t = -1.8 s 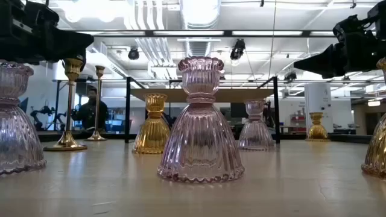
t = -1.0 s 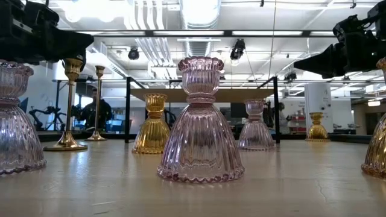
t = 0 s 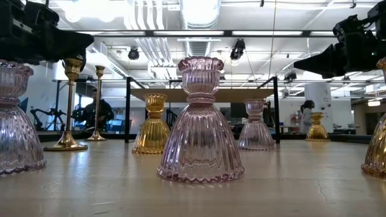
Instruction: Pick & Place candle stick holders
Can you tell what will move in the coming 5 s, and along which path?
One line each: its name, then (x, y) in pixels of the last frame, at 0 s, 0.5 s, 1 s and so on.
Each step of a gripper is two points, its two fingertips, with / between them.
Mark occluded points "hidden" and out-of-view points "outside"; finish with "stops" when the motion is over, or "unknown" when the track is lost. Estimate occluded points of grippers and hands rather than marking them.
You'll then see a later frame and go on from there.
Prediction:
robot's right gripper: (294, 66)/(294, 66) (295, 44)/(295, 44) (337, 2)/(337, 2) outside (288, 1)/(288, 1) (312, 18)/(312, 18) (317, 42)/(317, 42) (315, 77)/(315, 77) (273, 73)/(273, 73) (276, 57)/(276, 57) (302, 59)/(302, 59)

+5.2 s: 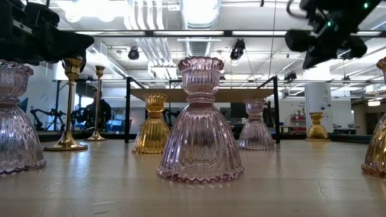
robot's right gripper: (304, 69)/(304, 69) (312, 91)/(312, 91) (320, 111)/(320, 111) (323, 114)/(323, 114) (321, 107)/(331, 105) (316, 112)/(333, 108) (319, 116)/(339, 112) (309, 122)/(328, 118) (314, 114)/(335, 111) (308, 117)/(328, 113) (311, 119)/(329, 117)

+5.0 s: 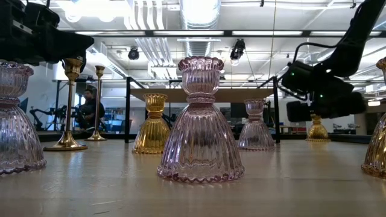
amber ribbed glass candle holder: (317, 127) (320, 128) (322, 127) (317, 95) (290, 52) (258, 35) (240, 52) (240, 75) (243, 80) (244, 84) (244, 84)
robot's right gripper: (311, 119)/(329, 117) (314, 121)/(327, 120) (315, 121)/(324, 120) (310, 90)/(318, 89) (287, 41)/(292, 42) (248, 19)/(251, 22) (228, 46)/(230, 49) (232, 69)/(236, 70) (236, 74)/(240, 75) (236, 80)/(240, 81) (236, 81)/(241, 82)

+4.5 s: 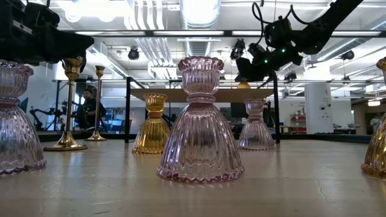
robot's right gripper: (236, 80)/(240, 81) (236, 81)/(241, 82) (235, 80)/(242, 81) (233, 71)/(243, 71) (236, 22)/(241, 26) outside outside/(207, 8) (199, 41)/(194, 50) (195, 65)/(191, 73) (222, 71)/(215, 81) (267, 39)/(260, 48)

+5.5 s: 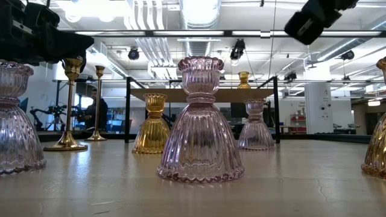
amber ribbed glass candle holder: (384, 122) (384, 122) (384, 122) (384, 122) (384, 122) (384, 122) (383, 118) (358, 105) (296, 80) (234, 56) (224, 61)
robot's right gripper: (340, 10)/(329, 21) (348, 18)/(331, 29) (369, 19)/(334, 41) (373, 31)/(338, 48) outside/(358, 57) outside/(377, 71) outside/(383, 97) outside/(383, 59) outside (228, 30)/(228, 30) (227, 58)/(227, 58)

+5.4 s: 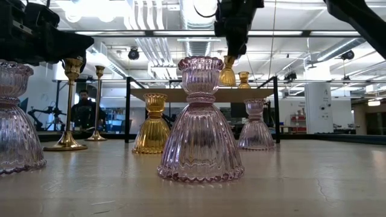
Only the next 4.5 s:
amber ribbed glass candle holder: (227, 72) (228, 78) (230, 81) stops
robot's right gripper: (229, 63)/(229, 63) (229, 71)/(229, 71) (231, 71)/(231, 72) (230, 71)/(230, 73) (229, 67)/(230, 70) (228, 30)/(229, 34) (210, 10)/(210, 11) (194, 17)/(194, 17) (197, 47)/(197, 47) (207, 64)/(207, 64)

